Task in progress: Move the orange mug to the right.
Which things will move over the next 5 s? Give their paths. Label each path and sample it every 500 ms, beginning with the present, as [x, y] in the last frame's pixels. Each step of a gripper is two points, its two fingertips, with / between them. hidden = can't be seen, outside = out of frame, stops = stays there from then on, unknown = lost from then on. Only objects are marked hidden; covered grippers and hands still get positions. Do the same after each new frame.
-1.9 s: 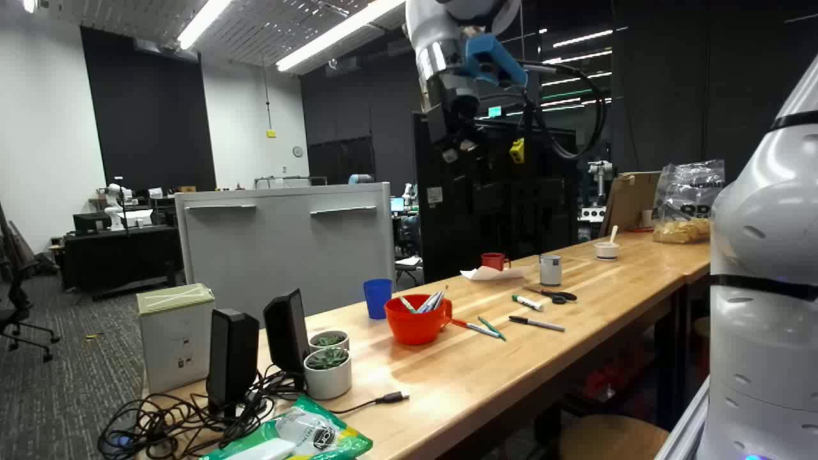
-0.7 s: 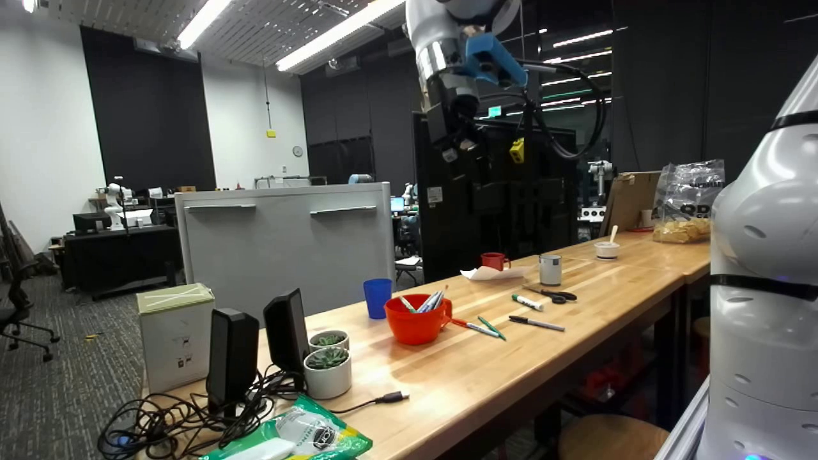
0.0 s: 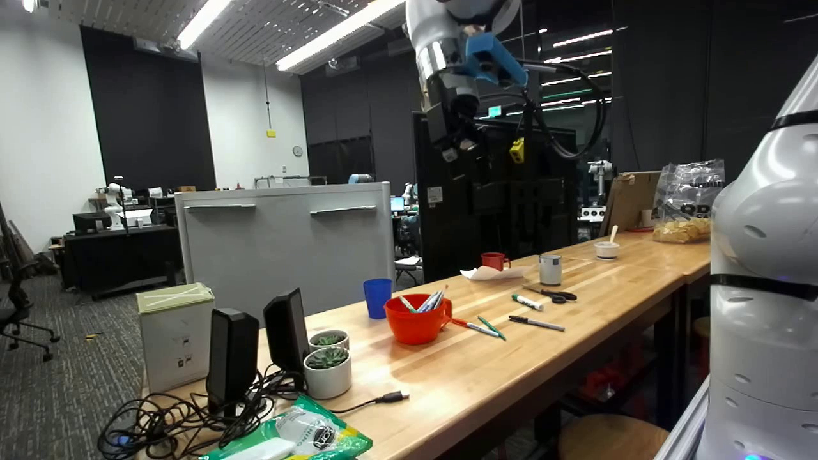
gripper: [487, 188]/[460, 181] [475, 203]/[441, 199] [454, 235]/[412, 232] [446, 263]/[405, 258] [468, 276]/[432, 271] [477, 292]/[441, 289] [459, 299]/[425, 295] [450, 302]/[418, 296] [431, 279]/[401, 272] [426, 273]/[397, 265] [427, 273]/[397, 265]

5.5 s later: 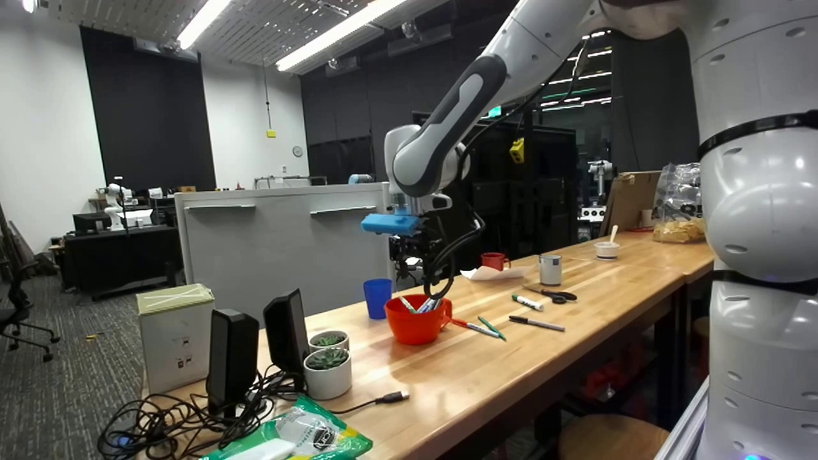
orange mug: [417, 319] [417, 319] [417, 319] [417, 320] [415, 320] [413, 313] [418, 295] [424, 276] [437, 265] [448, 267] [461, 271]
gripper: [435, 285]/[406, 279] [443, 295]/[416, 290] [445, 307]/[419, 303] [447, 318]/[421, 313] [438, 322]/[426, 319] [427, 317]/[425, 316] [423, 304]/[422, 303] [437, 278]/[435, 277] [454, 269]/[453, 268] [464, 270]/[463, 269] [474, 275]/[473, 275]

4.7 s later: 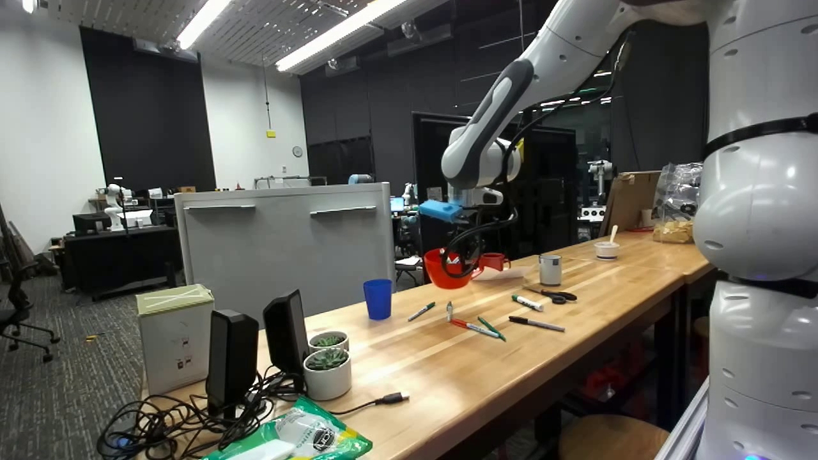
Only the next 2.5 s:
orange mug: [451, 268] [466, 272] [475, 279] [481, 287] [484, 294] [484, 295]
gripper: [466, 272]/[465, 272] [479, 276]/[478, 276] [487, 286]/[485, 285] [492, 292]/[491, 291] [495, 296]/[491, 293] [497, 290]/[483, 282]

